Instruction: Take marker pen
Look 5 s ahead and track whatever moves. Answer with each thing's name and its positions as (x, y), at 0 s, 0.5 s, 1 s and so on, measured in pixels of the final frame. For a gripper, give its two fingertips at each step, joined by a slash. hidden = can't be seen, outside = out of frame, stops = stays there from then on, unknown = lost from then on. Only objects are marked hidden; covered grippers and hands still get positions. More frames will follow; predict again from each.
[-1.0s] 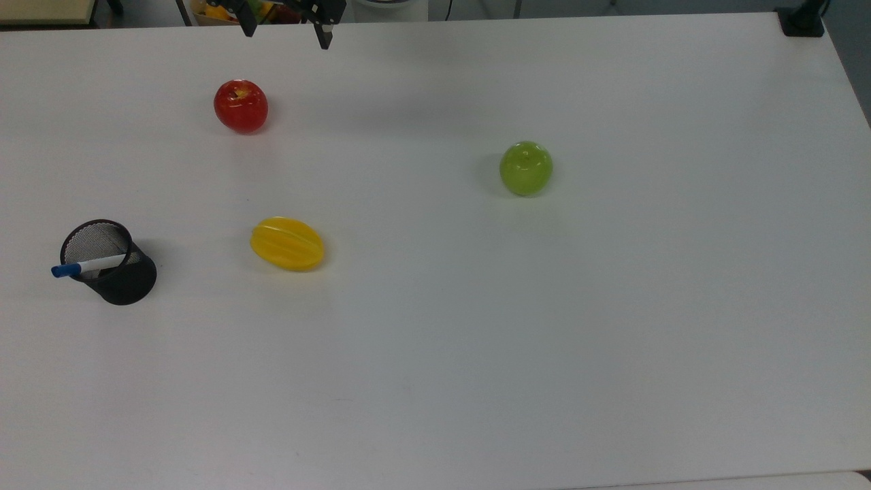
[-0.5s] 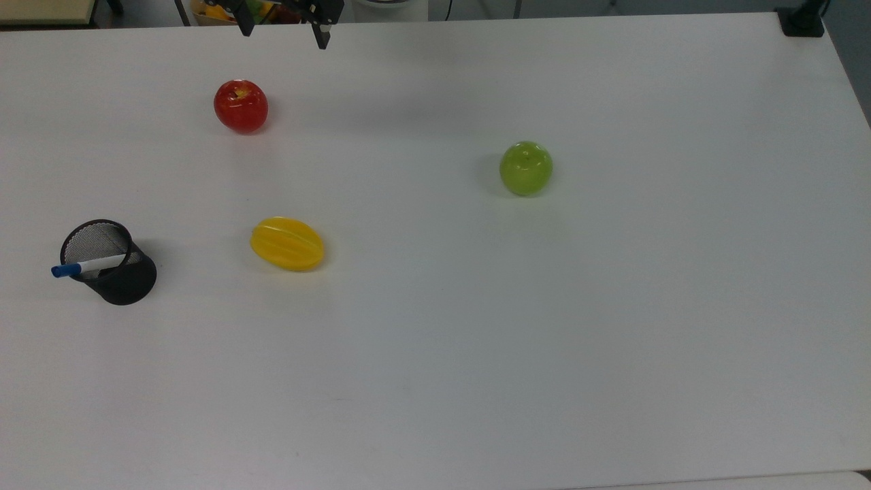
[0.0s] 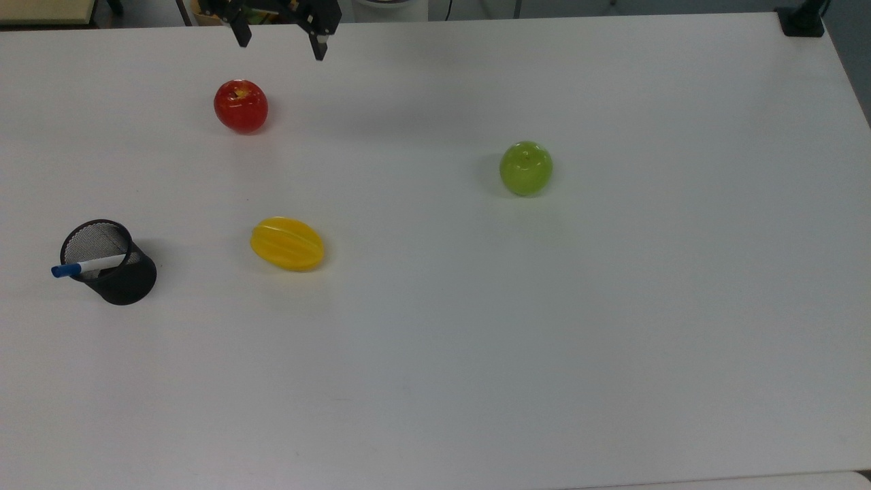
white marker pen with blue cap: (97, 264) (97, 264) (97, 264) (97, 264) (97, 264) (97, 264) (97, 265) (91, 264) (60, 250) (90, 230) (238, 190)
gripper: (250, 43)/(319, 55) (207, 112)/(274, 129) (131, 187)/(191, 212) (57, 218)/(111, 247) (38, 244)/(84, 273) (41, 263)/(76, 285) (52, 277)/(62, 283) (45, 277)/(55, 283) outside/(2, 258) (32, 237)/(44, 243) (212, 214)/(225, 218)

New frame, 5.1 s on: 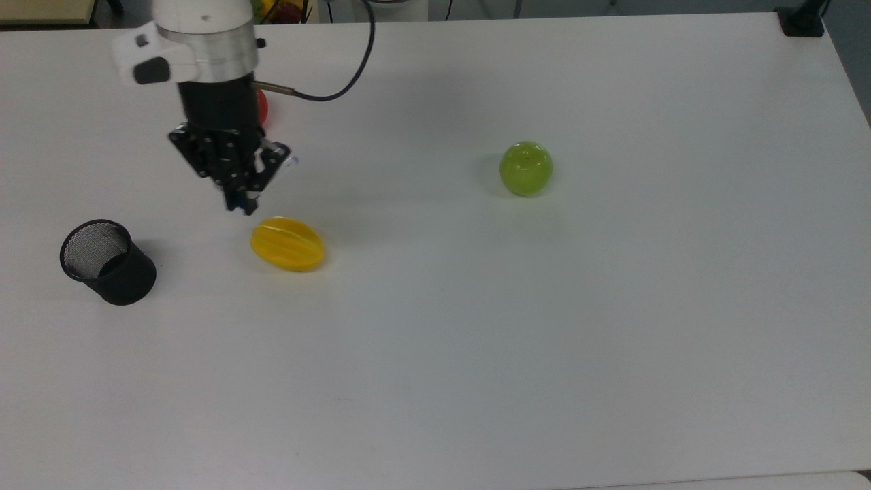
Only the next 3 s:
white marker pen with blue cap: (267, 182) (345, 130) (373, 124) (384, 134) (386, 143) stops
gripper: (237, 208)/(249, 211) (329, 166)/(341, 167) (371, 156)/(382, 157) (386, 169)/(397, 169) (378, 172)/(406, 171) (357, 167)/(413, 168) (291, 78)/(358, 86)

